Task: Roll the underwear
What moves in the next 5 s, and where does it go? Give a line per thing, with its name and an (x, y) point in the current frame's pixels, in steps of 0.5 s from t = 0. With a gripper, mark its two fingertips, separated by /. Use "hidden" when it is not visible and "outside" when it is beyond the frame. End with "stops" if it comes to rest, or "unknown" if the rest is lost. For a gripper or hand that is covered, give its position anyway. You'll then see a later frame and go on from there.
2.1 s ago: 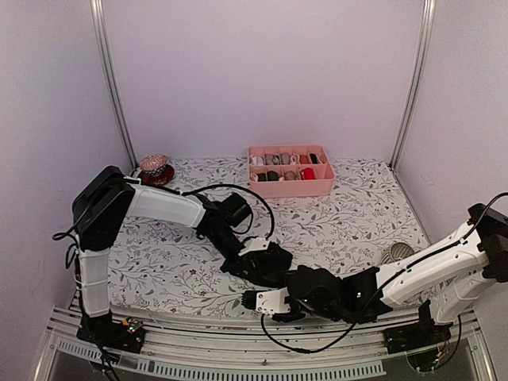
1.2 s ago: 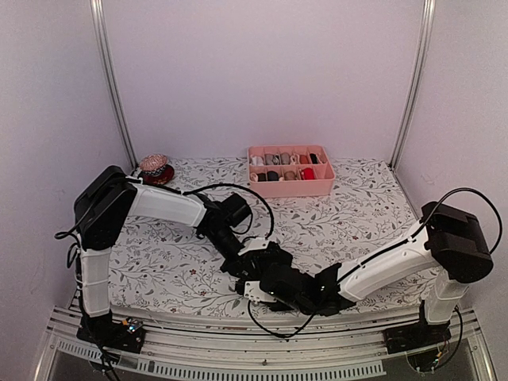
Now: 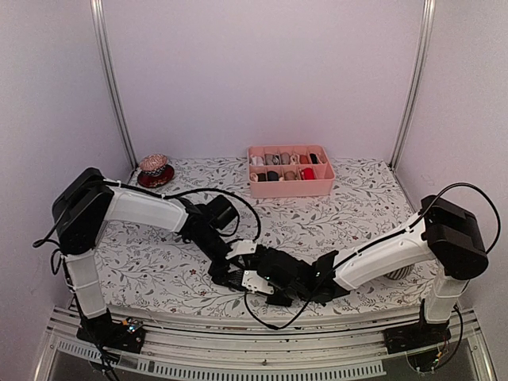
black underwear: (265, 268) (265, 270) (264, 274) stops
robot's left gripper: (248, 270)/(243, 289) (240, 254)/(235, 283) (240, 265)/(233, 294) (242, 273)/(236, 297) (246, 280)/(241, 297) (248, 275)/(244, 292) (247, 280)/(247, 282) (252, 282)/(252, 284) stops
robot's right gripper: (265, 283)/(266, 279) (264, 282)/(265, 278) (256, 287)/(257, 284) (256, 289)/(257, 286) (257, 288)/(257, 286) (257, 288)/(258, 286) (258, 287)/(258, 285) (277, 282)/(283, 264) (281, 271)/(292, 242) (264, 296)/(268, 270) (265, 291)/(267, 274)

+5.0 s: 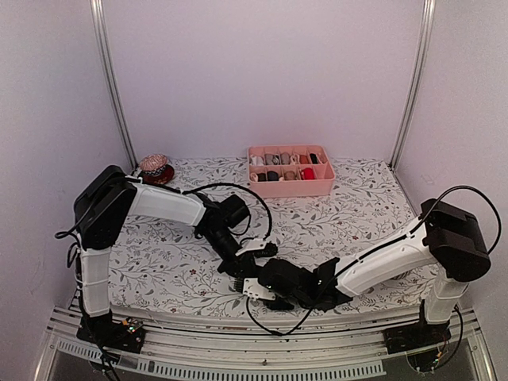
robot's left gripper: (255, 283)/(254, 284) (252, 275)/(248, 287) (244, 254)/(240, 276) (248, 259)/(244, 280) (249, 258)/(244, 278) (242, 255)/(237, 274) (242, 260)/(240, 275) (244, 264)/(244, 269) (247, 268)/(247, 268) stops
robot's right gripper: (265, 291)/(267, 275) (264, 286)/(265, 278) (261, 283)/(262, 277) (256, 282)/(257, 277) (256, 282)/(258, 277) (255, 281)/(257, 277) (255, 281)/(257, 277) (257, 281)/(258, 277) (260, 285)/(265, 275) (262, 285)/(269, 270) (262, 276)/(270, 262)

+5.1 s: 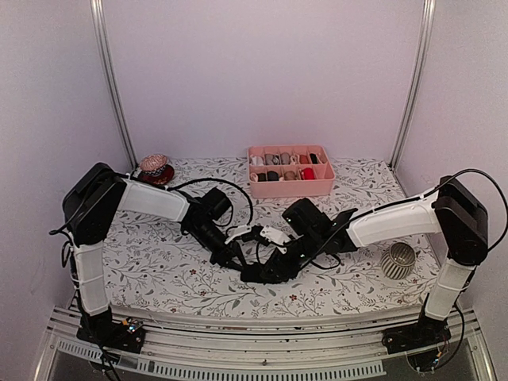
robot's left gripper: (246, 270)/(246, 270) (246, 269)/(246, 269) (244, 253)/(244, 266) (250, 255)/(251, 266) (259, 259)/(260, 270) (263, 262)/(263, 269) (262, 265)/(262, 267) stops
robot's right gripper: (262, 275)/(269, 263) (267, 271)/(268, 269) (272, 267)/(273, 266) (272, 267)/(273, 266) (271, 267)/(273, 266) (273, 267)/(275, 266) (273, 267)/(277, 263) (272, 260)/(281, 249) (266, 261)/(274, 251) (268, 267)/(275, 257) (273, 262)/(280, 255)

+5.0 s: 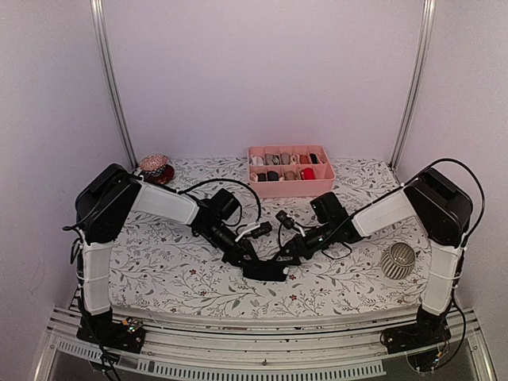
black underwear: (264, 271) (264, 272) (264, 272) (284, 237) (325, 210) (338, 200) (340, 203) (340, 206) (328, 201) (322, 198) (320, 200)
pink divided organizer box: (291, 171) (291, 171) (291, 171) (291, 171) (291, 171) (291, 171) (291, 173) (286, 182) (281, 198) (282, 206) (282, 206)
robot's left gripper: (259, 268)/(259, 269) (259, 268)/(259, 269) (258, 267)/(258, 269) (237, 208)/(244, 227) (250, 171)/(259, 191) (252, 176)/(259, 195) (262, 187)/(264, 192) (260, 200)/(260, 202) (253, 226)/(253, 230) (247, 225)/(249, 251) (231, 214)/(235, 244)
robot's right gripper: (273, 262)/(280, 255) (267, 270)/(271, 265) (269, 269)/(269, 268) (287, 236)/(288, 235) (329, 212)/(331, 210) (344, 202)/(347, 201) (343, 206)/(346, 205) (345, 210)/(348, 209) (328, 194)/(332, 193) (324, 196)/(327, 196) (321, 197)/(324, 197)

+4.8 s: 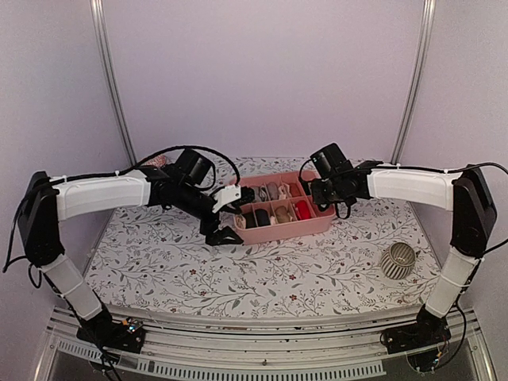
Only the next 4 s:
black underwear: (321, 198) (319, 203) (318, 206) stops
robot's left gripper: (240, 213)/(242, 242) (224, 207)/(232, 240) (226, 205)/(235, 237) (227, 204)/(235, 236) (226, 204)/(235, 236) (227, 204)/(235, 237) (213, 193)/(227, 220) (152, 161)/(174, 175) (136, 181)/(160, 190)
robot's right gripper: (323, 192)/(326, 192) (319, 201)/(322, 201) (320, 205)/(323, 205) (316, 209)/(321, 208) (314, 208)/(328, 206) (314, 203)/(334, 200) (330, 182)/(362, 178) (357, 191)/(388, 190) (361, 196)/(392, 198)

